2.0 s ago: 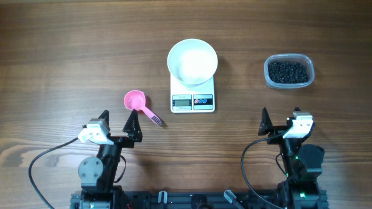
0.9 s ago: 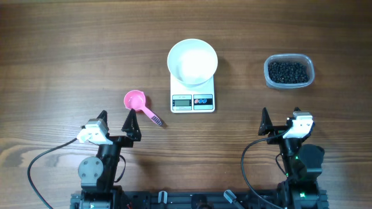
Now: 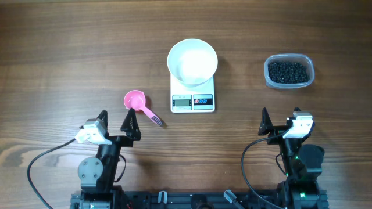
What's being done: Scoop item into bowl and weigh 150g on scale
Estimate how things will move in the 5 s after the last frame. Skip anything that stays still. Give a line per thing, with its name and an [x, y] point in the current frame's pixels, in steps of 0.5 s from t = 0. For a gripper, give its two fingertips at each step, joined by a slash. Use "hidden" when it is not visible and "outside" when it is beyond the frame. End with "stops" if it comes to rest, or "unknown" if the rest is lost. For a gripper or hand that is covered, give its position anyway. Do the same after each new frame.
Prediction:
robot's left gripper: [106, 111]/[132, 109] [99, 108]/[126, 106] [92, 97]/[122, 92] [85, 83]/[117, 74] [86, 72]/[118, 61] [93, 89]/[125, 77] [107, 89]/[137, 79] [101, 101]/[126, 80] [107, 109]/[128, 85] [117, 125]/[132, 102] [120, 126]/[133, 102]

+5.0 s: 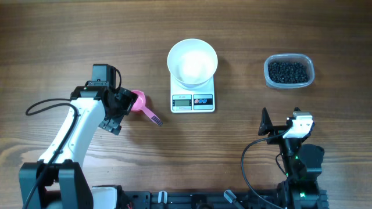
pink measuring scoop: [140, 105] [140, 105] [140, 105] [140, 105] [140, 105] [140, 105] [139, 105] [138, 104] [136, 107] [133, 122] [136, 125]
robot's left gripper: [120, 126]/[133, 102] [122, 123]/[133, 102] [124, 120]/[132, 102] [125, 117]/[131, 103] [127, 115]/[132, 106] [134, 112]/[138, 104] [133, 114]/[136, 108] [134, 109]/[134, 109] [127, 111]/[127, 110] [125, 133]/[125, 133] [134, 134]/[134, 134]
robot's right gripper: [264, 109]/[295, 109] [265, 109]/[295, 109] [265, 109]/[295, 109] [265, 109]/[295, 109] [265, 109]/[295, 109] [264, 109]/[295, 109] [265, 109]/[295, 109] [264, 109]/[295, 109] [264, 109]/[295, 109] [264, 109]/[294, 109] [256, 108]/[256, 120]

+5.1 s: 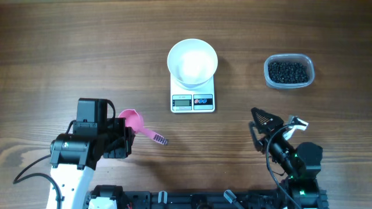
pink measuring scoop: [137, 125] [137, 125] [137, 124] [140, 122] [149, 114] [177, 106] [189, 110] [184, 113] [173, 114] [172, 117] [175, 118]
robot's left gripper: [134, 134]/[134, 134] [134, 138]/[134, 137] [134, 135]/[134, 134] [134, 134]/[134, 133] [146, 121]/[146, 120] [173, 111]/[173, 110] [184, 117]/[184, 116] [180, 120]/[180, 120] [166, 123]/[166, 123] [167, 127]/[167, 126] [169, 128]/[169, 128]
robot's right gripper: [253, 110]/[250, 123] [240, 120]/[236, 135] [230, 140]/[229, 144] [227, 154]/[226, 147] [229, 142]/[228, 139] [229, 135]/[229, 135] [224, 127]/[228, 126] [219, 120]/[223, 117] [192, 130]/[200, 127] [184, 123]/[191, 122] [183, 123]/[188, 123]

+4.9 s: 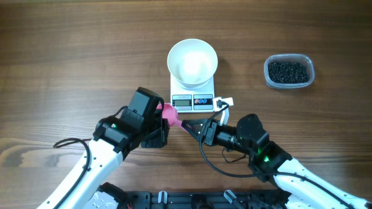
pink measuring scoop: [174, 118] [175, 118] [175, 118] [175, 118] [175, 118] [175, 118] [175, 118] [175, 118] [200, 123] [225, 127] [249, 131]
robot's left gripper: [168, 128]/[168, 127] [169, 128]/[169, 128] [169, 128]/[169, 128] [169, 128]/[169, 128] [170, 128]/[170, 128] [170, 128]/[170, 128] [170, 129]/[170, 128] [170, 129]/[170, 128] [170, 129]/[170, 121] [162, 122]/[162, 116] [156, 135]/[158, 112]
robot's right gripper: [183, 123]/[188, 123] [182, 126]/[185, 126] [182, 126]/[185, 127] [183, 126]/[185, 126] [184, 126]/[184, 126] [184, 126]/[184, 126] [184, 126]/[184, 126] [185, 126]/[185, 126] [191, 128]/[191, 128] [213, 133]/[213, 133] [255, 139]/[255, 139]

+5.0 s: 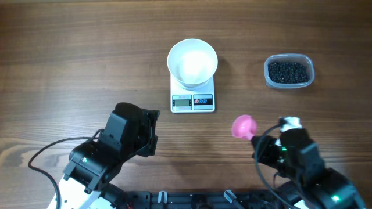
pink measuring scoop: [249, 131] [258, 129] [263, 128] [284, 117] [287, 106] [292, 100] [292, 98] [291, 97] [291, 96] stops
robot's left gripper: [156, 135]/[158, 112] [156, 139]/[159, 109] [157, 134]/[160, 112] [170, 113]/[170, 113] [191, 106]/[191, 106] [200, 104]/[200, 104] [200, 99]/[200, 99] stops
robot's right gripper: [255, 139]/[255, 139] [259, 136]/[260, 136] [265, 135]/[265, 135] [288, 127]/[288, 127] [282, 108]/[283, 108] [291, 102]/[291, 102] [290, 100]/[291, 100] [290, 98]/[290, 98] stops

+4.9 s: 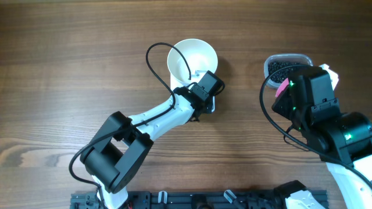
pink measuring scoop: [291, 94] [290, 92] [290, 91] [290, 91] [290, 91] [290, 91] [288, 91] [284, 91] [280, 92] stops
robot's left gripper: [199, 100]/[199, 100] [198, 99]/[198, 99] [198, 99]/[198, 99] [199, 99]/[199, 99] [198, 100]/[198, 100] [197, 101]/[197, 101] [197, 101]/[197, 101] [183, 98]/[192, 99] [148, 111]/[181, 116] [142, 122]/[173, 133] [134, 111]/[165, 128]
robot's right gripper: [289, 97]/[290, 97] [289, 95]/[289, 95] [289, 95]/[289, 95] [289, 94]/[289, 94] [289, 94]/[289, 94] [289, 94]/[289, 94] [287, 95]/[287, 95] [283, 95]/[284, 96] [278, 96]/[278, 96] stops

